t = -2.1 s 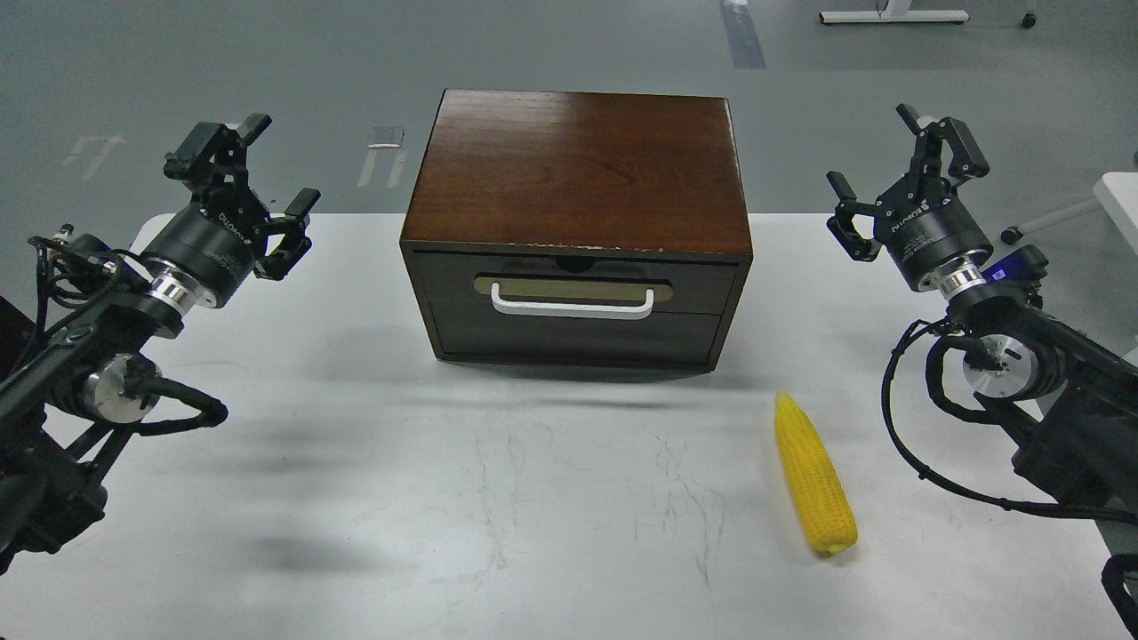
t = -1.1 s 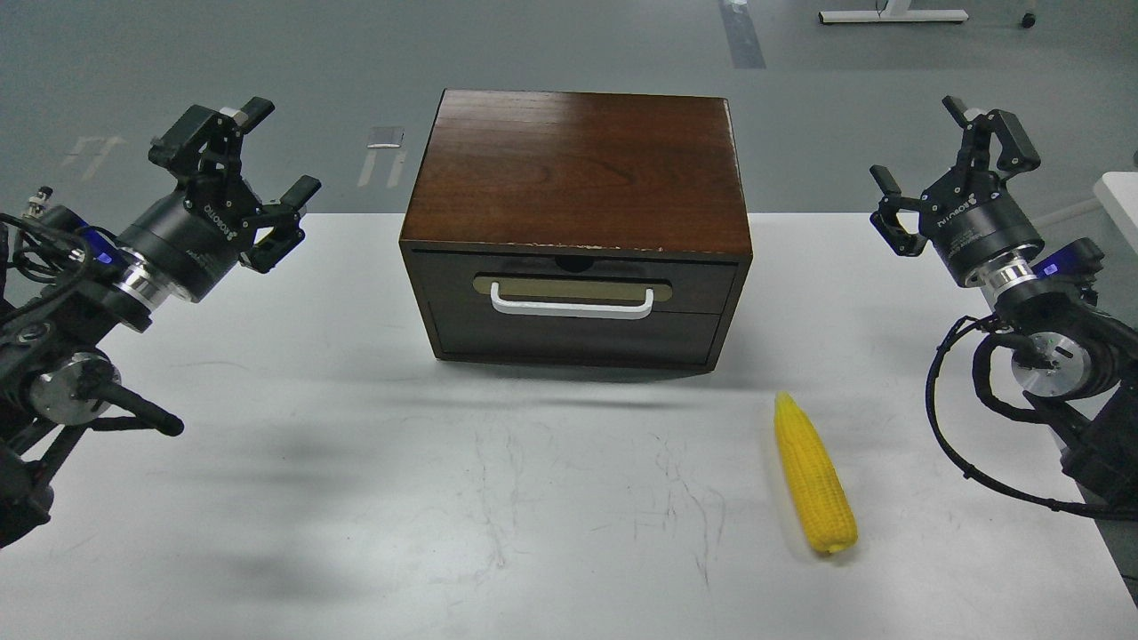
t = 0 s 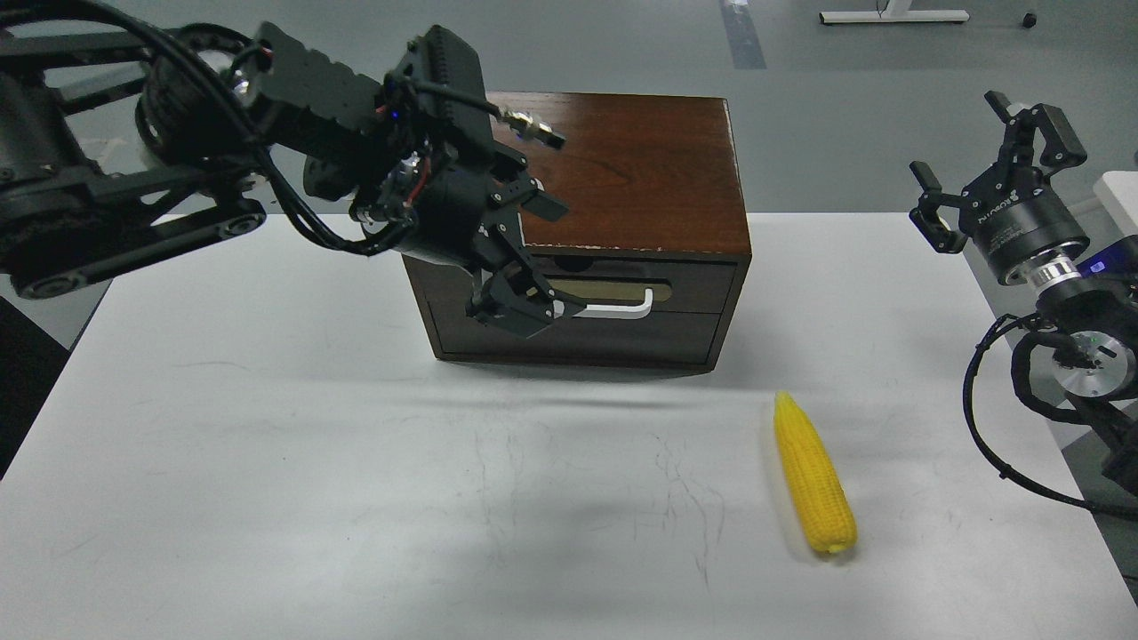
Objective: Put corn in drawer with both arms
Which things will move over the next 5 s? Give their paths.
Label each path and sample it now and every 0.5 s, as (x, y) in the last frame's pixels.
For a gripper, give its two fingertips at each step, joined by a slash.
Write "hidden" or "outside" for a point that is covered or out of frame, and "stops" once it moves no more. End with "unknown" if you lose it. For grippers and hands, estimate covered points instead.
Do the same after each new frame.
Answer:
dark wooden drawer with white handle: (573, 281) (573, 281) (573, 281) (573, 281) (573, 281) (573, 281) (573, 281) (573, 284) (572, 293) (572, 309) (571, 325)
robot's left gripper: (574, 300)/(555, 213) (570, 320)/(568, 236) (582, 362)/(588, 278) (587, 365)/(591, 282) (577, 364)/(576, 284) (580, 367)/(578, 288) (577, 377)/(575, 299) (579, 385)/(577, 307) (581, 417)/(587, 337) (574, 458)/(587, 373) (576, 480)/(593, 393)
robot's right gripper: (995, 98)/(922, 162) (999, 99)/(926, 163) (1004, 100)/(931, 164) (1003, 105)/(930, 169) (1006, 108)/(933, 172) (1005, 113)/(933, 176) stops

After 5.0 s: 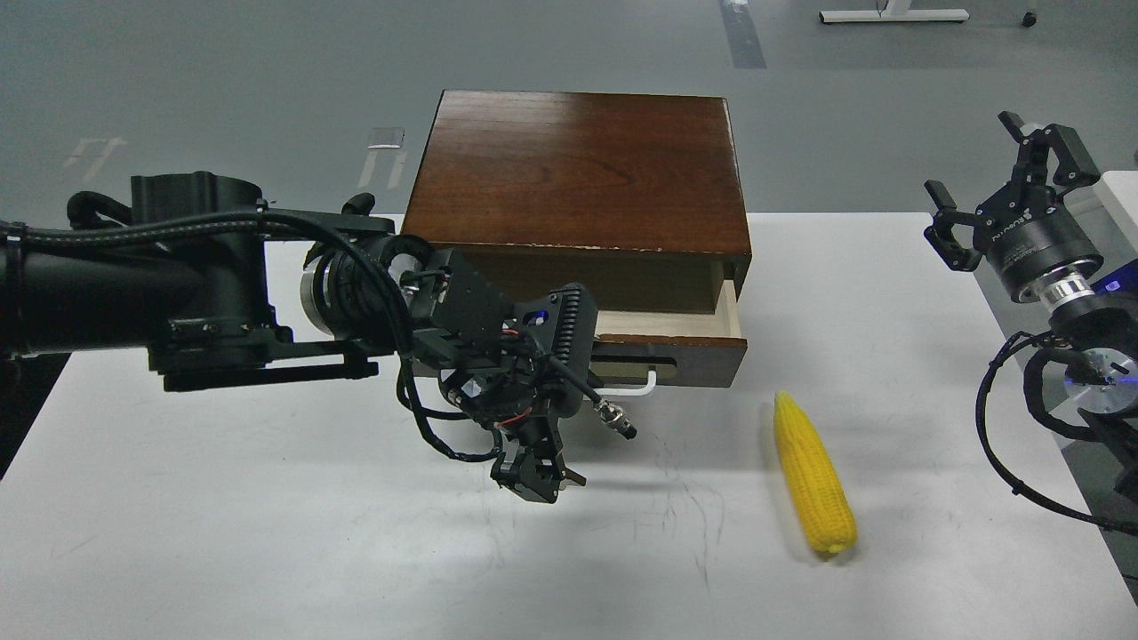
yellow corn cob: (814, 476) (814, 476) (814, 476) (814, 476) (814, 476) (814, 476) (814, 476) (814, 476) (826, 435) (850, 310) (697, 169)
robot's left gripper: (577, 480)/(593, 392) (580, 451)/(596, 362) (528, 339)/(526, 240) (599, 30)/(550, 39) outside outside outside outside outside outside outside
robot's right gripper: (1008, 118)/(937, 181) (1008, 118)/(937, 181) (1022, 123)/(950, 186) (973, 112)/(939, 188) (858, 400)/(904, 377) (800, 440)/(841, 406) (796, 483)/(836, 446) (797, 487)/(813, 473) (815, 469)/(815, 469) (865, 274)/(865, 274) (693, 193)/(693, 193)

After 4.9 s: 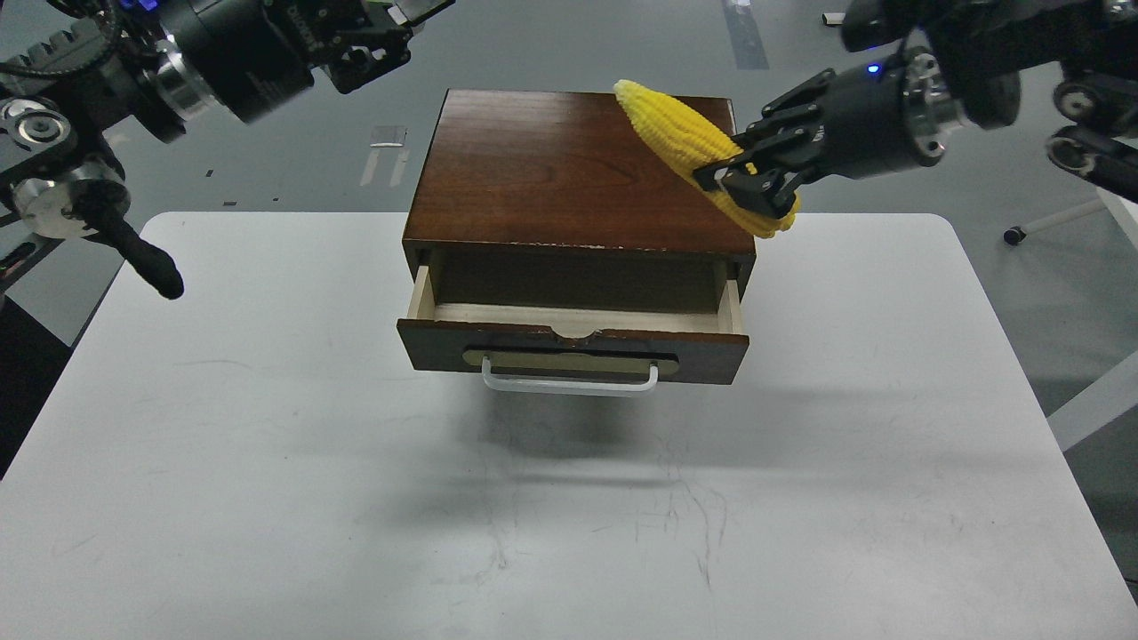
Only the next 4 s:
yellow corn cob: (708, 158) (614, 256) (621, 294) (623, 297) (622, 300) (612, 300) stops
robot's left gripper: outside outside outside outside outside outside outside outside outside/(357, 44)
robot's right gripper: (709, 177)/(709, 177) (630, 264)/(630, 264) (640, 300)/(640, 300) (638, 305)/(638, 300) (639, 333)/(640, 284) (640, 335)/(642, 278) (625, 267)/(641, 181) outside outside/(910, 45)

